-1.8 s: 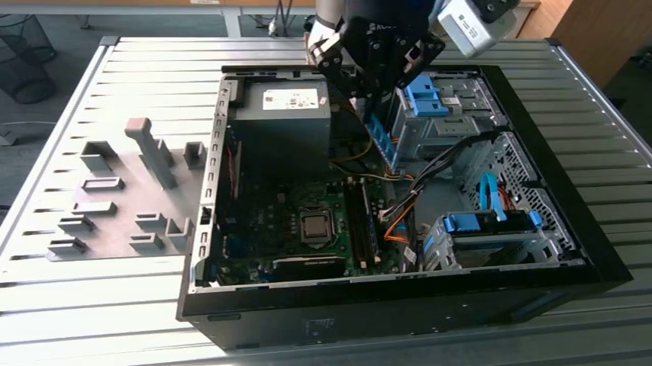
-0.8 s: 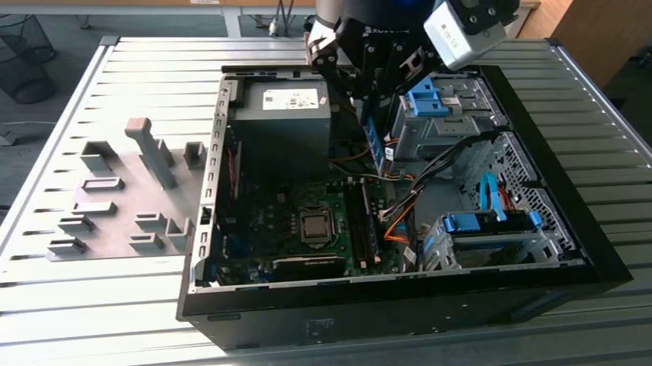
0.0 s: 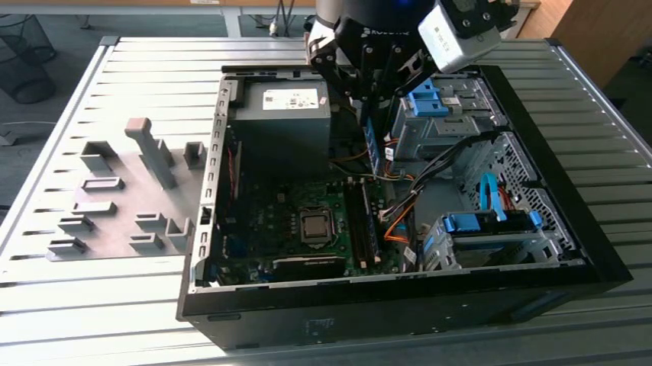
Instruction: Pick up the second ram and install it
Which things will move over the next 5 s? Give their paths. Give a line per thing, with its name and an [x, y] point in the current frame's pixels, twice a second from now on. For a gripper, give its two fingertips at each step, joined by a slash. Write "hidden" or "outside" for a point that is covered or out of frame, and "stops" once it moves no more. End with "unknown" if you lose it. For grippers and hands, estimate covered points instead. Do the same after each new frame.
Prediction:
blue RAM stick: [369, 137] [368, 140] [366, 142] [366, 146] [365, 153] [367, 157] [368, 161] [367, 165] [366, 171] [364, 175] [364, 178]
gripper: [367, 130]/[363, 130] [366, 130]/[363, 131] [366, 134]/[363, 134] [365, 139]/[362, 139] [364, 144]/[361, 144] [363, 148]/[360, 148] [365, 153]/[362, 153] [364, 158]/[361, 158] [363, 162]/[360, 162] [362, 166]/[359, 166] [361, 169]/[358, 169]

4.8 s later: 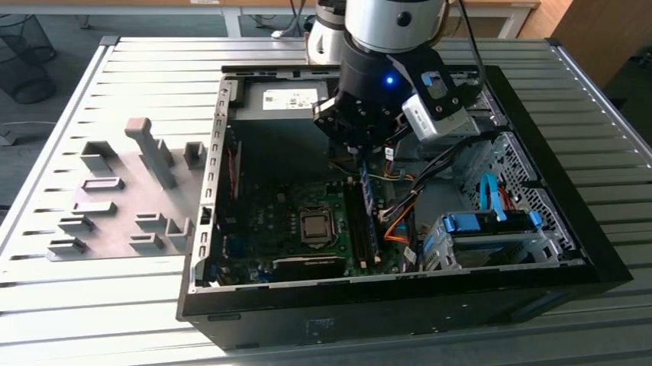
blue RAM stick: [364, 178] [364, 179] [364, 181] [364, 182] [364, 184] [364, 187] [364, 190] [364, 193] [364, 196] stops
gripper: [361, 168]/[359, 168] [361, 171]/[358, 171] [361, 172]/[358, 172] [360, 173]/[358, 173] [360, 173]/[358, 173] [361, 174]/[359, 175] [360, 178]/[358, 179] [360, 183]/[357, 183] [359, 188]/[357, 188] stops

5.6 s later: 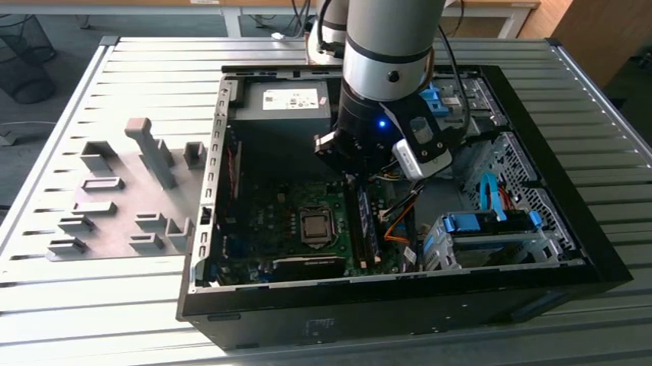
blue RAM stick: [363, 200] [363, 202] [364, 204] [364, 205] [364, 205] [364, 205] [364, 207] [365, 209] [365, 212] stops
gripper: [359, 192]/[356, 192] [359, 192]/[356, 192] [358, 196]/[356, 196] [359, 199]/[356, 199] [358, 200]/[356, 200] [358, 200]/[356, 200] [358, 200]/[356, 200] [359, 204]/[356, 204] [360, 208]/[357, 208] stops

